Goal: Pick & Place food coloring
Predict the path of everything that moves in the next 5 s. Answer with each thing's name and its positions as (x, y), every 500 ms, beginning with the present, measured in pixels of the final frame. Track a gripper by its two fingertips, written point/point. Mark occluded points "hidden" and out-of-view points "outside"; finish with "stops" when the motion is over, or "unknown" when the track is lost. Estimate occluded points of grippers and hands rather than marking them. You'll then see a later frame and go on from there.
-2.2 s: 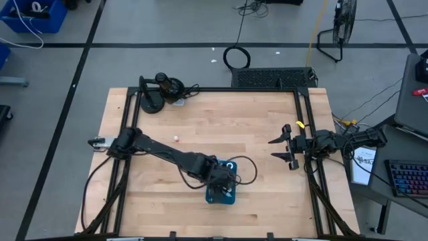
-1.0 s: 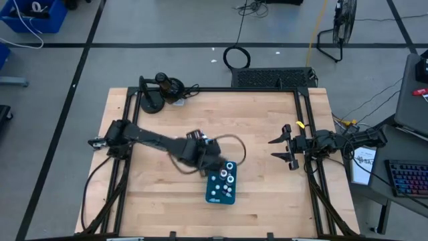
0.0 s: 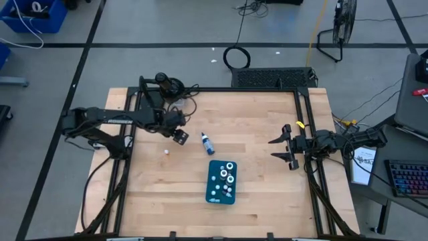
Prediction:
robot's left gripper: (175, 132)/(182, 136) (177, 136)/(183, 140) (175, 136)/(182, 140) (175, 136)/(182, 140) (175, 137)/(182, 142) (178, 139)/(182, 141) (187, 144)/(189, 146) (209, 159)/(210, 161) (218, 166)/(219, 169) (216, 170)/(217, 173) (216, 174)/(217, 177)

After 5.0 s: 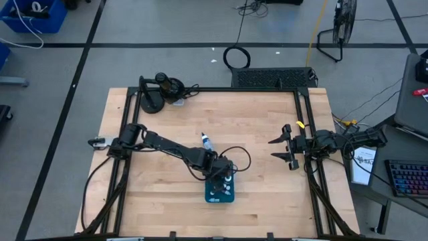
robot's left gripper: (216, 174)/(217, 177) (216, 170)/(219, 180) (201, 159)/(206, 170) (171, 157)/(179, 167) (163, 150)/(171, 157) (164, 149)/(172, 155) (166, 151)/(171, 155) (171, 151)/(172, 152) (203, 162)/(204, 164) (210, 171)/(211, 173) (209, 171)/(210, 173)

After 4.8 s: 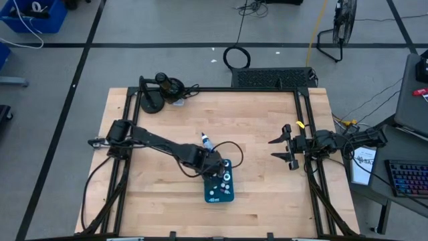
robot's left gripper: (209, 170)/(210, 172) (209, 172)/(210, 174) (207, 169)/(211, 180) (204, 161)/(206, 179) (202, 151)/(204, 167) (202, 145)/(202, 160) (202, 134)/(203, 149) (193, 133)/(192, 148) stops
robot's right gripper: (270, 153)/(268, 143) (270, 153)/(268, 143) (270, 153)/(268, 143) (270, 153)/(268, 144) (270, 153)/(268, 143) (273, 138)/(273, 130) (237, 137)/(238, 128) (203, 145)/(204, 137) (203, 157)/(203, 150) (209, 147)/(210, 139) (216, 143)/(217, 135)

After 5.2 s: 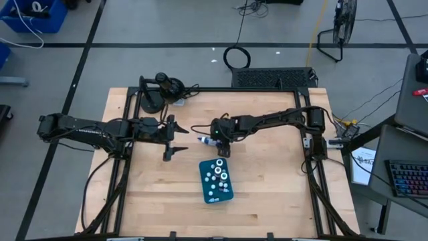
large blue food coloring bottle: (209, 141) (209, 140) (207, 138) (204, 136) (202, 135) stops
robot's right gripper: (216, 145)/(217, 137) (218, 145)/(219, 138) (213, 143)/(213, 137) (210, 137)/(213, 128) (212, 134)/(214, 125) (206, 141)/(208, 132) (206, 134)/(208, 125) (205, 139)/(205, 130) (205, 138)/(206, 131) (204, 138)/(204, 133) (209, 134)/(209, 129)

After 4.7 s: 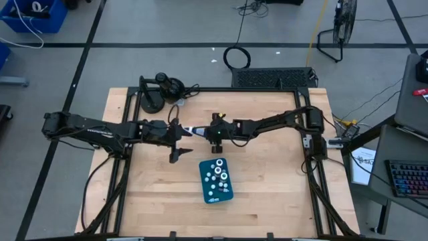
large blue food coloring bottle: (198, 131) (204, 134) (207, 139) (207, 139) (205, 139) (200, 138) (198, 145) (205, 163) hidden hidden (206, 170)
robot's left gripper: (194, 136)/(194, 150) (195, 129)/(197, 143) (204, 127)/(206, 141) (203, 129)/(205, 143) (205, 133)/(205, 145) (204, 136)/(204, 142) (196, 139)/(197, 145) (202, 158)/(202, 164) (201, 160)/(202, 167) (201, 162)/(202, 168) (202, 165)/(203, 171)
robot's right gripper: (204, 134)/(205, 129) (214, 135)/(214, 130) (215, 143)/(215, 137) (214, 142)/(214, 136) (214, 142)/(214, 136) (213, 143)/(213, 136) (224, 138)/(226, 126) (238, 121)/(243, 110) (243, 124)/(249, 112) stops

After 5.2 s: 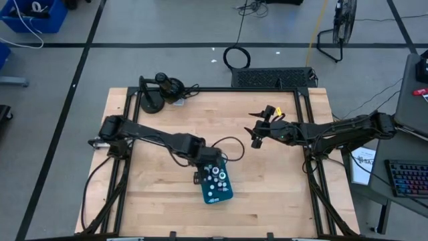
robot's left gripper: (204, 160)/(205, 173) (206, 141)/(204, 158) (170, 129)/(170, 142) stops
robot's right gripper: (244, 124)/(249, 112) (251, 121)/(258, 110) (269, 125)/(275, 113) (271, 136)/(273, 124) (268, 145)/(268, 133) (268, 148)/(267, 137) stops

